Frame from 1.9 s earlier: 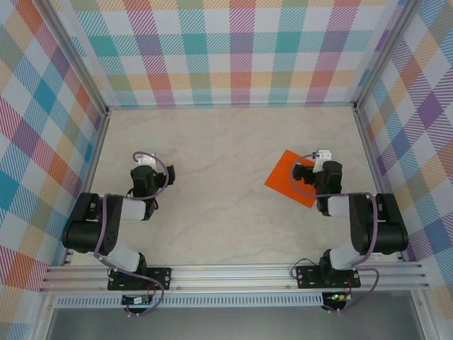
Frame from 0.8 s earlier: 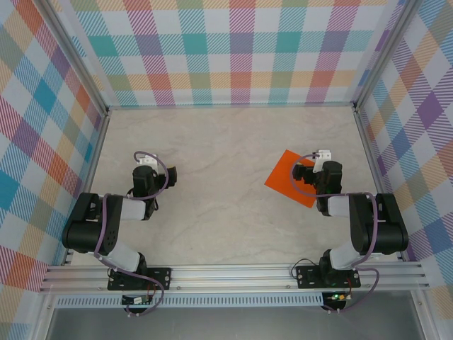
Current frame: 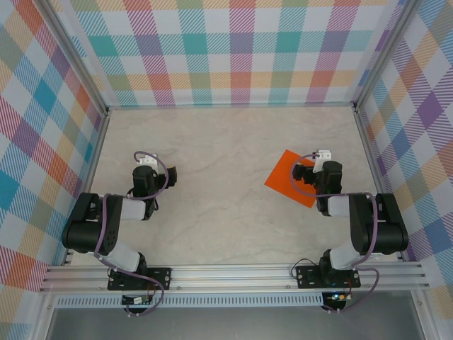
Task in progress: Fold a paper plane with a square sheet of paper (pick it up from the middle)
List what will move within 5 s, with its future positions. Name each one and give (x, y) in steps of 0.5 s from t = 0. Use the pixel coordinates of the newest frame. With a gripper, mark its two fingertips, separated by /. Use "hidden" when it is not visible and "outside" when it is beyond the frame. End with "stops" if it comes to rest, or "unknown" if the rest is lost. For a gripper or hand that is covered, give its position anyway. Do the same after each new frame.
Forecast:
orange square paper sheet: (298, 178) (298, 178) (298, 178) (298, 178) (294, 178) (273, 183) (268, 184) (261, 186) (249, 191) (244, 193) (244, 193)
robot's left gripper: (146, 169)/(170, 167) (146, 169)/(170, 168) (144, 157)/(168, 156) (129, 170)/(150, 157) (143, 187)/(162, 172) (156, 189)/(172, 175) (183, 189)/(203, 180) (186, 189)/(207, 180) (187, 189)/(207, 181) (189, 190)/(209, 181) (189, 193)/(208, 183)
robot's right gripper: (298, 163)/(322, 163) (298, 160)/(321, 160) (291, 159)/(311, 169) (282, 163)/(297, 175) (269, 166)/(285, 175) (246, 179)/(261, 184) (253, 172)/(272, 175) (250, 180)/(268, 183) (230, 189)/(249, 190) (239, 189)/(263, 190) (232, 191)/(257, 192)

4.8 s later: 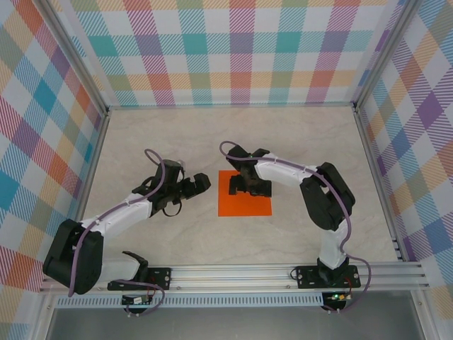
orange square paper sheet: (244, 193) (244, 193) (244, 193) (244, 193) (244, 193) (244, 193) (244, 193) (232, 181) (232, 184) (235, 189) (237, 189)
robot's left gripper: (189, 192)/(208, 183) (189, 193)/(208, 183) (188, 193)/(207, 184) (189, 194)/(208, 184) (189, 195)/(208, 186) (189, 195)/(208, 186) (189, 196)/(208, 186) (186, 196)/(206, 186) (191, 190)/(207, 177) (197, 195)/(213, 183) (202, 194)/(217, 182)
robot's right gripper: (237, 193)/(261, 194) (230, 190)/(253, 190) (231, 192)/(255, 192) (230, 192)/(254, 192) (231, 193)/(254, 192) (231, 193)/(253, 192) (235, 192)/(249, 192) (233, 184)/(239, 185) (226, 177)/(232, 182) (232, 186)/(243, 192) (237, 183)/(251, 190)

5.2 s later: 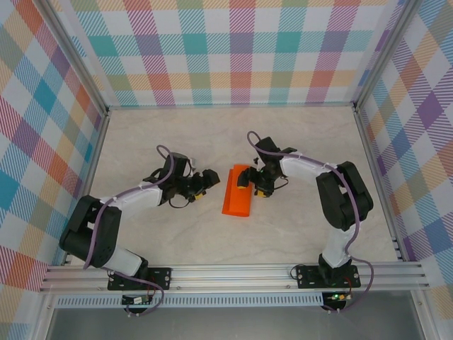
robot's left gripper: (206, 192)/(219, 182) (212, 192)/(223, 185) (220, 195)/(230, 188) (226, 194)/(232, 189) (226, 195)/(232, 190) (229, 194)/(229, 194) (228, 193)/(228, 193) (221, 193)/(226, 189) (206, 187)/(215, 182) (208, 192)/(218, 187) (208, 193)/(218, 188)

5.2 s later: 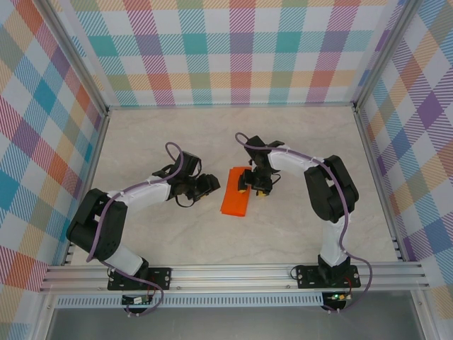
robot's left gripper: (209, 193)/(218, 188) (209, 194)/(219, 188) (218, 192)/(225, 188) (231, 194)/(234, 192) (231, 195)/(233, 194) (217, 182)/(223, 178) (202, 188)/(209, 184) (203, 188)/(210, 184) (204, 189)/(212, 185) (208, 188)/(215, 185) (227, 185)/(227, 185)

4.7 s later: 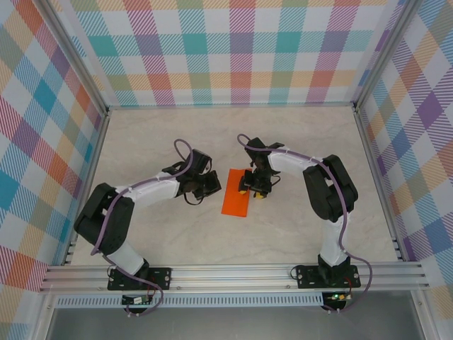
robot's left gripper: (218, 188)/(218, 188) (229, 187)/(229, 187) (230, 191)/(230, 191) stops
robot's right gripper: (243, 193)/(255, 196) (243, 193)/(255, 196) (243, 193)/(255, 196) (246, 185)/(258, 189) (243, 187)/(243, 187) (243, 192)/(244, 193) (247, 199)/(248, 199) (244, 194)/(245, 195) (246, 202)/(247, 202) stops

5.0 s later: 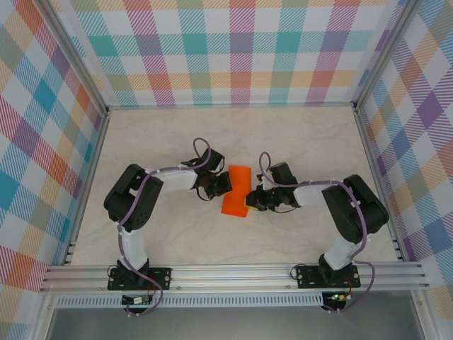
robot's right gripper: (243, 204)/(245, 205) (243, 210)/(244, 210) (242, 211)/(243, 211) (243, 214)/(244, 215) (243, 216)/(244, 216) (245, 196)/(246, 196) (244, 188)/(245, 189) (245, 192)/(247, 193) (245, 181)/(247, 182) (247, 182)/(248, 183) (246, 177)/(247, 178)

